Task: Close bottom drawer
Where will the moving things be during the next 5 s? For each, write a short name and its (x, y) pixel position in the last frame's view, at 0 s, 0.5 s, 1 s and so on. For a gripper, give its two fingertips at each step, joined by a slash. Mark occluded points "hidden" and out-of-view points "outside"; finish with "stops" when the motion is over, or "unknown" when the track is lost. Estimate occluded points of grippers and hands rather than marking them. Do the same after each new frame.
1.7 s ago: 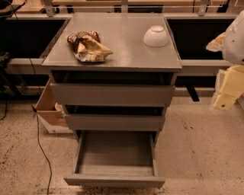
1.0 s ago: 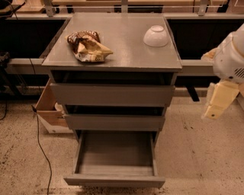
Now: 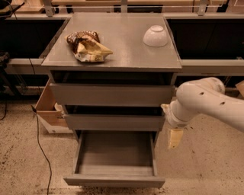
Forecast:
grey drawer: (115, 158) (115, 158) (115, 158) (115, 158) (115, 158) (115, 158) (115, 158) (115, 158) (115, 157) (115, 153) (116, 144)
robot gripper with yellow fingers: (161, 105)/(172, 148) (158, 114)/(168, 153) (153, 123)/(162, 161) (148, 134)/(155, 171) (144, 146)/(151, 182) (141, 150)/(148, 185) (141, 152)/(147, 186) (141, 153)/(146, 186) (138, 155)/(144, 184) (136, 156)/(141, 177) (134, 155)/(136, 163)

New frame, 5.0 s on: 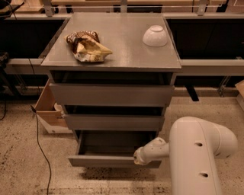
grey drawer: (116, 144) (116, 141) (116, 140) (116, 140) (116, 140) (116, 140) (116, 140) (116, 139) (116, 136) (117, 133) (117, 132)
robot gripper with yellow fingers: (134, 155)/(136, 163) (130, 142)/(133, 159) (129, 141)/(133, 161) (130, 146)/(134, 163) (134, 153)/(135, 160) (136, 153)/(137, 161) (140, 154)/(141, 162) (142, 155)/(143, 162) (141, 151)/(142, 158) (140, 148)/(141, 155) (138, 146)/(139, 153)

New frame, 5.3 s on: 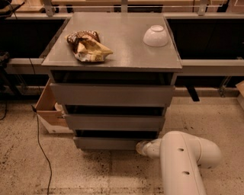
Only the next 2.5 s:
robot gripper with yellow fingers: (137, 145)/(138, 152) (137, 145)/(138, 152) (138, 145)/(139, 152) (143, 152)/(144, 159) (150, 153)/(151, 161) (156, 152)/(156, 160)

